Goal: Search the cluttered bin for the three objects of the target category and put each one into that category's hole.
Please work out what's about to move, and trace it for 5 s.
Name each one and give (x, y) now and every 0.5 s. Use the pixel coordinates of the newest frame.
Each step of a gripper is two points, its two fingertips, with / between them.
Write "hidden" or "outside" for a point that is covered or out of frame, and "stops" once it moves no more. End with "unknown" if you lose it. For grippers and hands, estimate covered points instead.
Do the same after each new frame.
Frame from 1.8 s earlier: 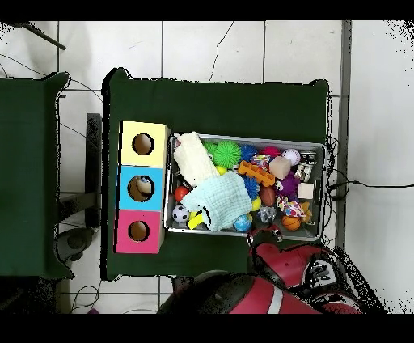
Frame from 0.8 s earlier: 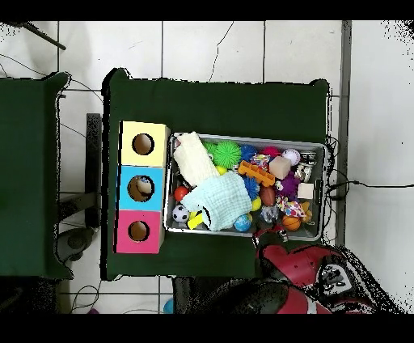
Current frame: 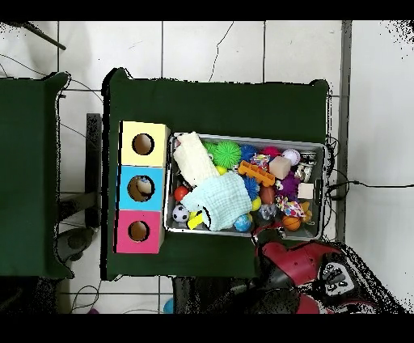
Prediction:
gripper: (260, 219)/(271, 215) (266, 217)/(277, 213) (266, 215)/(278, 211) (265, 215)/(276, 211) (261, 217)/(273, 213) (262, 218)/(273, 213) (266, 215)/(277, 211) (271, 214)/(282, 210) (261, 215)/(271, 210) (260, 220)/(270, 215) (265, 225)/(276, 220)

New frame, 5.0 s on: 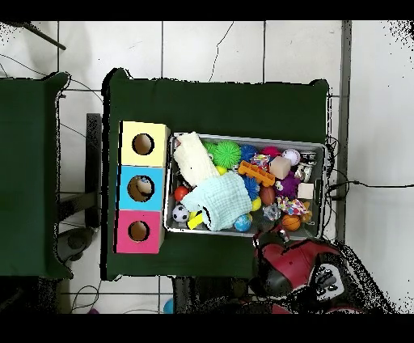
colourful polka-dot packet: (293, 206) (293, 206) (293, 206) (293, 206) (293, 206) (293, 206) (292, 206) (291, 205) (289, 206) (287, 206) (284, 205)
gripper: (265, 225)/(276, 220) (273, 225)/(283, 221) (276, 221)/(287, 217) (281, 221)/(292, 217) (283, 220)/(294, 216) (277, 213)/(289, 209) (275, 206)/(286, 202) (274, 204)/(286, 201) (272, 206)/(283, 203) (267, 210)/(279, 206) (264, 208)/(276, 205)

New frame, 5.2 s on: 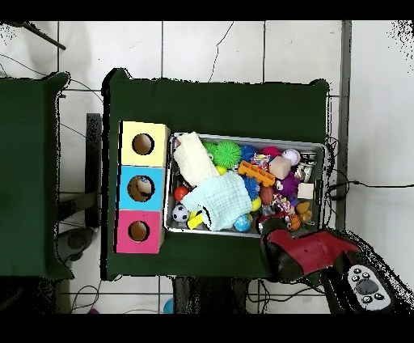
silver patterned wrapped packet: (270, 212) (270, 212) (269, 212) (269, 213) (269, 213) (271, 212) (272, 212) (274, 212) (278, 216) (275, 225) (269, 228)
colourful polka-dot packet: (283, 205) (286, 206) (289, 207) (290, 207) (291, 207) (291, 206) (291, 204) (293, 203) (292, 205) stops
gripper: (264, 208)/(275, 205) (263, 208)/(275, 205) (256, 215)/(267, 211) (258, 212)/(268, 207) (264, 211)/(275, 207) (267, 210)/(273, 207) (269, 209)/(271, 208) (270, 208)/(273, 207) (274, 215)/(274, 215) (271, 227)/(271, 227) (264, 228)/(264, 228)

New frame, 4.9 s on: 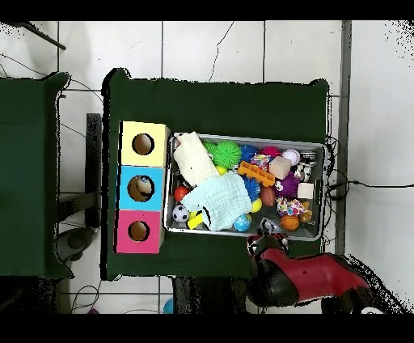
silver patterned wrapped packet: (270, 227) (265, 230) (247, 228) (228, 227) (202, 224) (186, 231) (174, 246) (165, 258) (164, 259) (162, 256) (153, 252)
lime green cup: hidden hidden hidden hidden hidden hidden hidden (5, 206) (7, 203) (10, 198) (13, 191)
gripper: (265, 228)/(265, 228) (261, 231)/(261, 231) (253, 227)/(253, 227) (226, 225)/(226, 225) (199, 226)/(199, 226) (184, 233)/(184, 233) (169, 248)/(169, 248) (160, 259)/(160, 259) (160, 258)/(160, 258) (157, 255)/(157, 255) (148, 251)/(148, 251)

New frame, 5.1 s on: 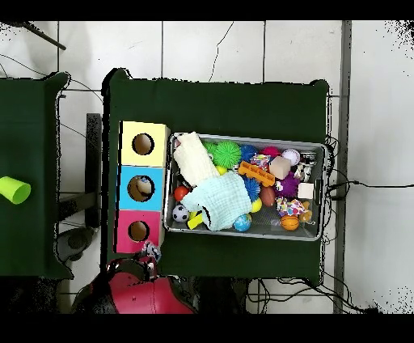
silver patterned wrapped packet: (151, 251) (147, 248) (146, 242) (145, 239) (140, 237) (135, 233) (134, 232) (134, 236) (136, 226) (137, 210) (139, 199)
lime green cup: (14, 190) (17, 182) (18, 177) (18, 177) (18, 178) (17, 180) stops
gripper: (146, 251)/(146, 251) (143, 247)/(143, 247) (142, 242)/(142, 242) (141, 239)/(141, 239) (136, 238)/(136, 238) (129, 232)/(129, 232) (129, 231)/(129, 231) (129, 236)/(129, 236) (130, 225)/(130, 225) (133, 208)/(133, 208) (135, 199)/(135, 199)

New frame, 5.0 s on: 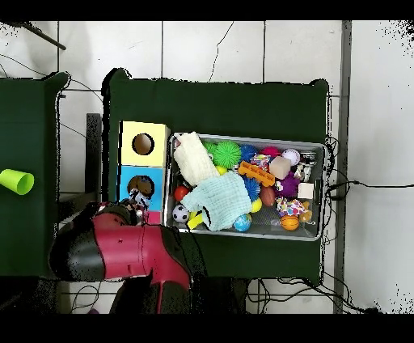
silver patterned wrapped packet: (139, 199) (141, 201) (143, 199) (143, 196) (142, 191) (144, 188) (147, 187) (148, 186) (143, 185) stops
gripper: (135, 199)/(135, 199) (137, 201)/(137, 201) (142, 200)/(142, 200) (140, 196)/(140, 196) (138, 188)/(138, 188) (141, 188)/(141, 188) (146, 186)/(146, 186) (145, 184)/(145, 184) (141, 183)/(141, 183) (143, 181)/(143, 181) (139, 183)/(139, 183)

